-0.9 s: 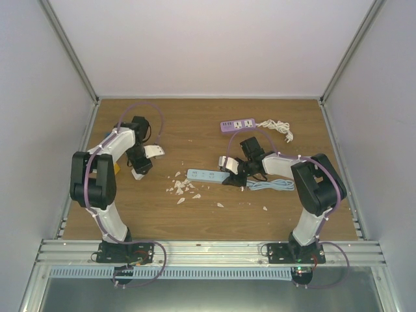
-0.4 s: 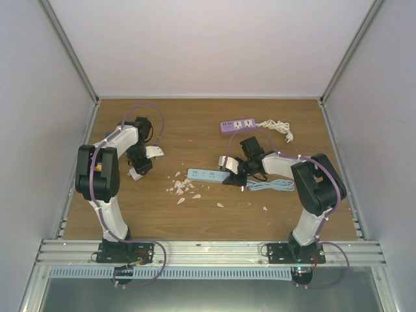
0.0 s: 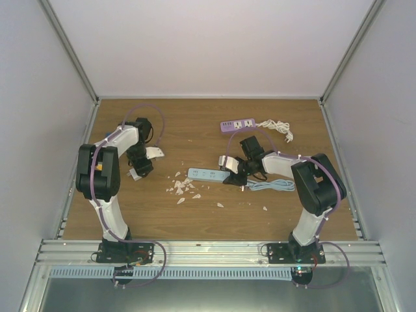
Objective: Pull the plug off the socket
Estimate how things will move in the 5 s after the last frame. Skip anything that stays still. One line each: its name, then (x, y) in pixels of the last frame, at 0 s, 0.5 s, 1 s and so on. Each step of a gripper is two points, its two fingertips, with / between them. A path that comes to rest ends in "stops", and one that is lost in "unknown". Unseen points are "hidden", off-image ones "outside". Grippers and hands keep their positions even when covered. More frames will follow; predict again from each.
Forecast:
light blue power strip: (209, 175) (209, 175) (209, 175) (209, 175) (209, 175) (212, 173) (222, 167) (235, 161) (240, 161) stops
bundled light blue cord: (268, 185) (268, 185) (268, 185) (268, 185) (268, 183) (269, 173) (279, 164) (291, 162) (297, 162) stops
robot's left gripper: (138, 165)/(145, 177) (144, 157)/(152, 172) (162, 152)/(167, 169) (184, 156)/(185, 174) (189, 159)/(190, 177) (188, 163)/(189, 180) (187, 163)/(189, 180) (188, 163)/(189, 180) (188, 160)/(190, 177) (186, 142)/(190, 162) (167, 104)/(178, 122)
robot's right gripper: (224, 182)/(226, 173) (223, 182)/(226, 165) (229, 180)/(231, 161) (257, 192)/(260, 175) (262, 192)/(264, 178) (264, 179)/(265, 172) (275, 166)/(276, 160) (290, 166)/(291, 160) (296, 167)/(298, 157) (296, 160)/(300, 143) (288, 132)/(298, 111)

